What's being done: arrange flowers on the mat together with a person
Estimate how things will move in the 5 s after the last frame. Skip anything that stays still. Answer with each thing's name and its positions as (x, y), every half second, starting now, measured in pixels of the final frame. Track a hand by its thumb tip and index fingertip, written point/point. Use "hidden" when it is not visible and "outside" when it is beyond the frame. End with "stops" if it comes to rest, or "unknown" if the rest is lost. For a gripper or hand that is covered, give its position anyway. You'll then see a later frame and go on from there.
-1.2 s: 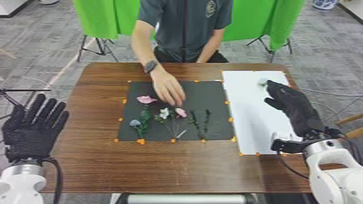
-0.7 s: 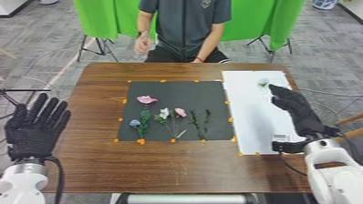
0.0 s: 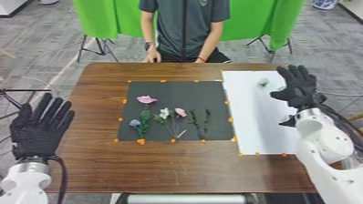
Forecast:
left black-gloved robot hand: (27, 104)/(48, 94) (33, 104)/(54, 95) (36, 104)/(57, 93) (37, 103)/(59, 93) (38, 104)/(59, 94) (39, 104)/(59, 95) (39, 104)/(60, 95) (39, 105)/(60, 96) (39, 105)/(60, 96) (26, 107)/(56, 96) (14, 108)/(52, 95)
right black-gloved robot hand: (271, 94)/(278, 68) (268, 92)/(275, 73) (281, 102)/(277, 90) (270, 103)/(269, 93) (232, 102)/(231, 93) (211, 109)/(209, 100) (196, 118)/(193, 109) (197, 121)/(190, 114) (199, 116)/(195, 99) (229, 106)/(230, 89) (260, 97)/(264, 79)

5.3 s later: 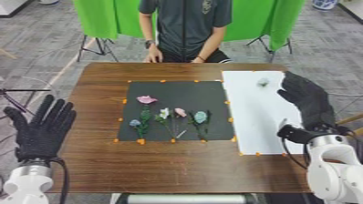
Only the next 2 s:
pale blue-white flower head: (263, 83) (263, 83) (247, 98) (221, 121) (219, 121)
left black-gloved robot hand: (6, 109)/(50, 95) (16, 102)/(49, 92) (21, 100)/(49, 90) (19, 100)/(48, 90) (16, 101)/(48, 92)
right black-gloved robot hand: (278, 92)/(285, 73) (279, 94)/(285, 77) (278, 97)/(285, 80) (280, 101)/(287, 82) (278, 103)/(286, 85)
human hand with wristwatch: (162, 59)/(155, 62) (204, 66)/(204, 70) (250, 95)/(255, 98) (204, 82)/(208, 87) (170, 33)/(174, 36)

